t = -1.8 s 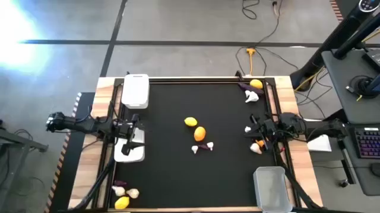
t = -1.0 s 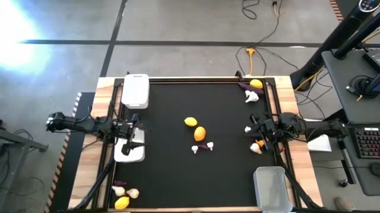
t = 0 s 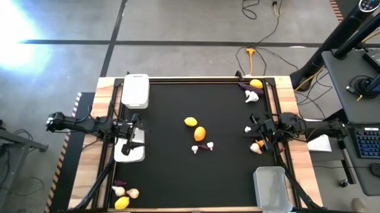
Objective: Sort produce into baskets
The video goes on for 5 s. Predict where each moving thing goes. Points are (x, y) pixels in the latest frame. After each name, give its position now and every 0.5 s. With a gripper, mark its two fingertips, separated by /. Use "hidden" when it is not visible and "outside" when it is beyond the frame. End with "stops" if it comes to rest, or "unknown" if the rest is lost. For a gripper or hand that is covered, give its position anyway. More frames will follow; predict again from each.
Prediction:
right gripper: (244, 135)/(244, 136) (244, 133)/(244, 134) (244, 130)/(244, 132) (240, 130)/(240, 131) (222, 135)/(222, 137) (203, 135)/(205, 140) (195, 133)/(202, 141) (193, 132)/(205, 141) (192, 132)/(206, 138) stops

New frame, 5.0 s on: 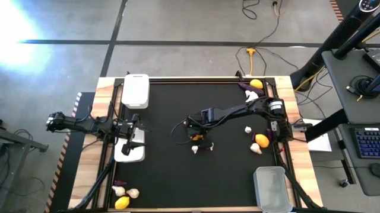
orange mango: (198, 134) (204, 136) hidden hidden hidden hidden (273, 188) stops
right gripper: (193, 133)/(204, 137) (199, 135)/(210, 139) (219, 149)/(229, 155) (244, 166)/(251, 174) (268, 183)/(273, 193) (253, 157)/(262, 168) (247, 139)/(258, 148) (253, 134)/(260, 147) (259, 134)/(256, 148) (263, 136)/(256, 147) (261, 137)/(254, 147)

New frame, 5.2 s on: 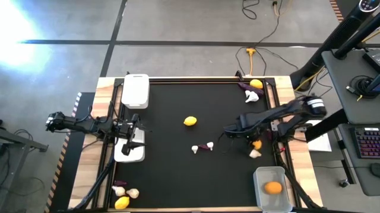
orange mango: (256, 143) hidden hidden hidden hidden (264, 178) stops
yellow lemon: (190, 121) (190, 121) (190, 121) (190, 121) (190, 121) (190, 121) (190, 121) (190, 121) (190, 122) (203, 135) (240, 162)
right gripper: (259, 138)/(252, 147) (261, 170)/(265, 179) (261, 173)/(265, 183) (258, 172)/(264, 184) (244, 158)/(250, 172) (216, 131)/(220, 145) (195, 119)/(197, 132) (190, 115)/(193, 129) (189, 117)/(192, 127) (203, 131)/(205, 140) (242, 158)/(244, 167)

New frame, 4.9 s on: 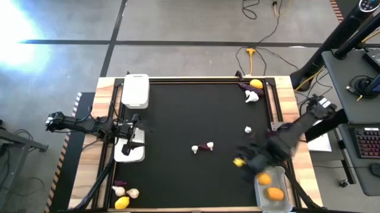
yellow lemon: (240, 162) hidden hidden hidden (275, 179) (275, 179) (275, 179) (275, 179) (275, 179) (275, 179) hidden
orange mango: (256, 84) (256, 84) (256, 84) (256, 84) (256, 84) (256, 84) (256, 84) (255, 85) (251, 86) (248, 87) (252, 121)
long purple eggplant: (251, 89) (251, 89) (251, 89) (251, 89) (251, 89) (251, 89) (251, 89) (250, 91) (248, 94) stops
white garlic cluster: (252, 96) (252, 96) (252, 96) (252, 96) (252, 96) (252, 96) (252, 96) (251, 98) (249, 101) (247, 103) (247, 104)
right gripper: (240, 157)/(241, 166) (254, 166)/(260, 174) (268, 175)/(278, 181) (249, 152)/(256, 162) (238, 114)/(245, 123) (245, 85)/(258, 87) (248, 83)/(263, 82) (247, 84)/(262, 83) (245, 86)/(258, 84) (242, 88)/(254, 85) (248, 120)/(256, 122)

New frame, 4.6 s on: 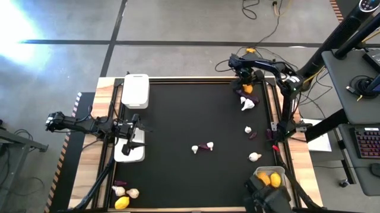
orange mango: (247, 87) (253, 127) (259, 166) (264, 188) (265, 194) stops
left gripper: (154, 130)/(154, 131) (154, 130)/(154, 131) (154, 130)/(154, 131) (154, 130)/(154, 131) (154, 130)/(154, 131) (154, 130)/(154, 131) (154, 130)/(154, 131) (152, 128)/(150, 134) (149, 125)/(144, 138) (143, 115)/(140, 129) (162, 134)/(157, 147)
right gripper: (242, 88)/(253, 85) (249, 125)/(257, 128) (256, 162)/(261, 171) (260, 185)/(269, 190) (259, 193)/(271, 196) (259, 190)/(272, 195) (243, 177)/(249, 190) (225, 155)/(225, 172) (207, 131)/(205, 146) (201, 129)/(199, 144) (203, 148)/(200, 160)

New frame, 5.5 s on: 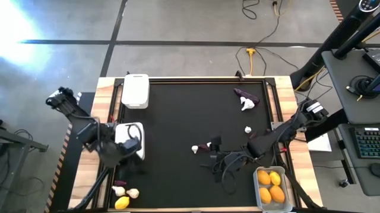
yellow lemon: (122, 203) (122, 203) (122, 203) (122, 203) (122, 203) hidden hidden hidden (190, 129) (193, 127) (198, 124)
left gripper: (144, 172)/(126, 177) (135, 187)/(119, 190) (131, 196)/(116, 197) (130, 201)/(116, 199) (130, 204)/(118, 198) (133, 204)/(122, 198) (159, 178)/(152, 179) (188, 136)/(186, 145) (190, 123)/(188, 135) (181, 121)/(178, 136) (171, 121)/(169, 136)
right gripper: (203, 151)/(199, 166) (201, 149)/(198, 163) (200, 149)/(199, 163) (201, 151)/(199, 165) (201, 152)/(199, 166) (201, 151)/(199, 165) (202, 149)/(201, 163) (204, 145)/(204, 158) (203, 137)/(204, 151) (197, 128)/(199, 142) (195, 121)/(198, 135)

